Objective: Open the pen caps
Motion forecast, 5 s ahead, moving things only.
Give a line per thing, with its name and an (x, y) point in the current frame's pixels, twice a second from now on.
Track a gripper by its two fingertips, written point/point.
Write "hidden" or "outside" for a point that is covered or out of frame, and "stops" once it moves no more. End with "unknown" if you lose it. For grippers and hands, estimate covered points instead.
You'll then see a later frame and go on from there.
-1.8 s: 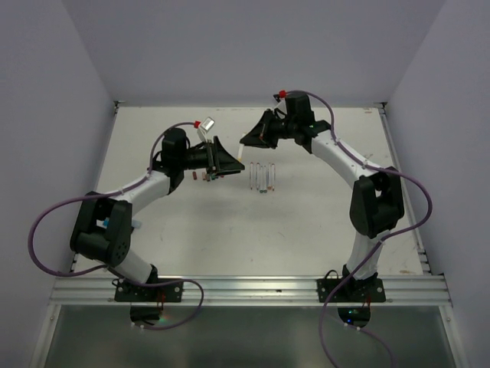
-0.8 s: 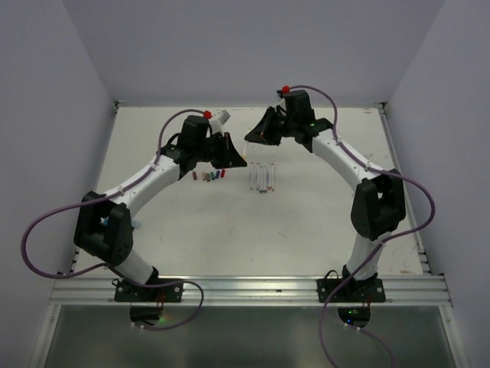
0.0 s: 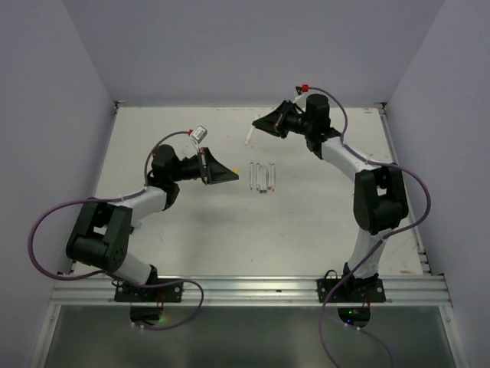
white pen body with yellow tip: (252, 130) (278, 157) (282, 172) (282, 177) (280, 176) stops
yellow pen cap: (235, 172) hidden hidden (188, 179) hidden hidden hidden hidden hidden hidden hidden
white pen body with pink tip: hidden hidden hidden hidden hidden hidden (357, 206) (357, 206) (357, 206) (357, 206) (344, 178)
pink pen cap: hidden hidden hidden hidden hidden hidden (361, 222) (361, 222) (361, 222) (361, 222) (343, 195)
robot's left gripper: (238, 175)/(238, 175) (193, 179)/(193, 179) (187, 186)/(187, 186) (189, 178)/(190, 178) (184, 180)/(194, 179) (179, 179)/(192, 176) (190, 183)/(203, 182) (200, 186)/(214, 185) stops
robot's right gripper: (254, 124)/(254, 124) (279, 152)/(279, 152) (284, 170)/(285, 170) (283, 175)/(284, 175) (281, 171)/(281, 171) (276, 167)/(283, 168) (337, 168)/(345, 175) (351, 182)/(360, 187) (352, 203)/(362, 205) (353, 203)/(360, 203) (351, 199)/(353, 199)

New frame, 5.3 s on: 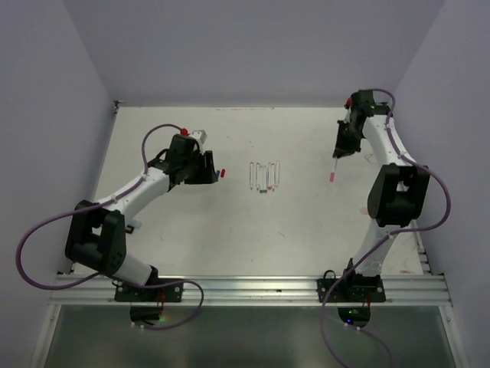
white pen body with pink tip: (336, 160) (255, 151) (247, 146) (243, 148) (241, 148) (234, 142) (236, 146) (238, 149) stops
pink pen cap: (332, 177) (250, 166) (241, 162) (239, 164) (236, 165) (231, 160) stops
robot's left gripper: (203, 179)/(217, 179) (233, 164)/(240, 164) (235, 167)/(242, 166) (241, 168)/(242, 168) (242, 171)/(242, 170) (237, 165)/(237, 165) (235, 160)/(235, 160) (236, 166)/(236, 165) stops
robot's right gripper: (335, 157)/(337, 157) (251, 145)/(252, 146) (247, 143)/(248, 144) (243, 143)/(244, 144) (241, 144)/(241, 145) (234, 136)/(234, 137) (242, 134)/(243, 134) (240, 141)/(241, 142) (244, 142)/(244, 143) (236, 130)/(238, 134) (227, 141)/(231, 146)

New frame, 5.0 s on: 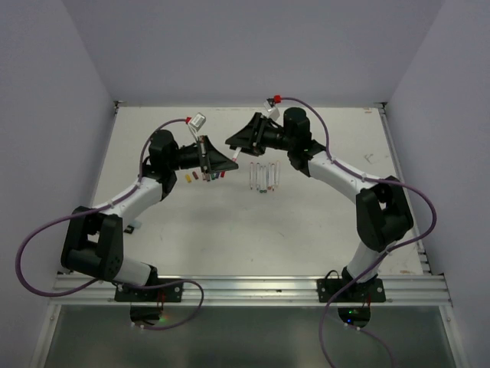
white pen body with pink tip: (240, 146) (237, 143) (248, 126) (275, 129) (282, 156) (286, 165) (286, 169) (286, 172) stops
pink pen cap: (234, 162) (231, 159) (230, 159) hidden hidden hidden hidden hidden (189, 182) stops
robot's left gripper: (237, 165)/(237, 165) (235, 164)/(235, 164) (233, 161)/(233, 161) (223, 172)/(223, 171) (187, 178)/(187, 178) (180, 191)/(180, 191) (182, 186)/(183, 186) (185, 182)/(190, 180) (183, 182)/(192, 179) (182, 178)/(192, 174) (184, 176)/(195, 173)
robot's right gripper: (227, 141)/(231, 146) (228, 145)/(229, 146) (232, 129)/(232, 131) (265, 119)/(267, 121) (279, 157)/(281, 158) (285, 165)/(287, 166) (284, 170)/(286, 171) (283, 173)/(285, 174) (283, 175)/(285, 175) (281, 173)/(286, 175) (296, 157)/(305, 161)

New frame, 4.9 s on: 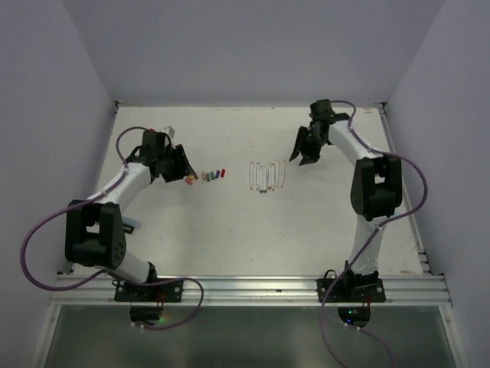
orange highlighter body: hidden (374, 211) (374, 211) (374, 211) (374, 210) (374, 209) hidden (258, 175) (245, 177) (242, 174) (240, 175)
light blue highlighter cap: (390, 212) hidden (390, 212) (390, 212) (390, 212) hidden hidden (255, 161) (242, 163) (240, 161) (238, 162)
robot's left gripper: (184, 176)/(194, 173) (200, 176)/(211, 174) (201, 177)/(211, 175) (200, 177)/(211, 175) (199, 178)/(210, 176) (198, 178)/(209, 176) (214, 167)/(223, 165) (226, 163)/(234, 157) (235, 166)/(243, 160) (237, 164)/(244, 158) (240, 162)/(242, 161)
robot's right gripper: (291, 160)/(300, 164) (354, 177)/(363, 186) (363, 196)/(373, 208) (365, 200)/(375, 211) (364, 206)/(371, 215) (365, 209)/(369, 214) (302, 178)/(308, 179) (255, 186)/(260, 186) (246, 190)/(251, 189) (243, 187)/(248, 186) (241, 189)/(246, 188)

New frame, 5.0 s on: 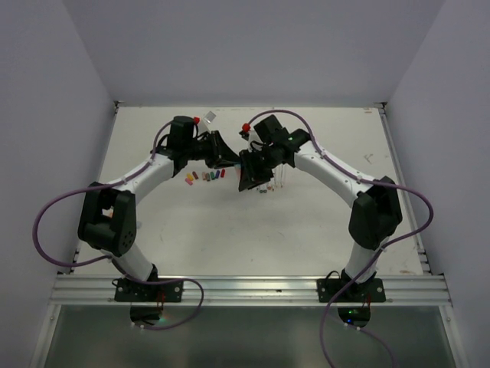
orange highlighter body: (240, 176) (244, 177) (239, 171) (246, 181) (262, 202) (273, 212) (274, 222) (270, 223) stops
light blue highlighter cap: (237, 163) (239, 163) (235, 156) (230, 146) (222, 149) (227, 202) (226, 224) stops
robot's left gripper: (240, 162)/(242, 161) (242, 160)/(242, 158) (239, 152)/(238, 151) (216, 124)/(216, 123) (232, 162)/(234, 161) (229, 211)/(232, 210) (227, 227)/(230, 226) (224, 227)/(235, 225) (203, 208)/(223, 203) (134, 200)/(152, 183) (117, 219)/(130, 201)
robot's right gripper: (240, 189)/(246, 188) (237, 185)/(244, 187) (230, 179)/(231, 180) (241, 201)/(242, 202) (259, 206)/(262, 207) (270, 218)/(273, 218) (270, 229)/(275, 230) (266, 226)/(276, 227) (269, 212)/(287, 211) (268, 219)/(286, 218) (267, 219)/(284, 218)

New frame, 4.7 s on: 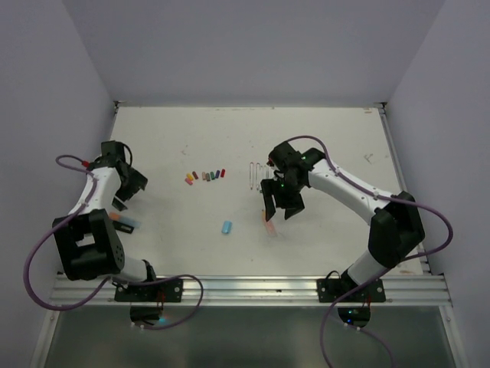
blue highlighter with orange cap: (126, 221) (126, 221) (126, 220) (129, 210) (158, 176) (220, 176) (232, 181) stops
robot's left gripper: (126, 207)/(141, 190) (117, 219)/(129, 201) (121, 222)/(133, 205) (127, 211)/(130, 207) (156, 184)/(157, 183) (222, 174)/(224, 173) (234, 180)/(235, 179) (237, 181)/(239, 180) (234, 180)/(241, 178) (232, 190)/(240, 188) (236, 192)/(239, 191)
robot's right gripper: (267, 219)/(284, 217) (267, 219)/(284, 218) (267, 220)/(283, 218) (266, 220)/(283, 218) (258, 206)/(275, 205) (247, 176)/(260, 179) (237, 165)/(247, 169) (233, 168)/(242, 172) (237, 170)/(238, 171) stops

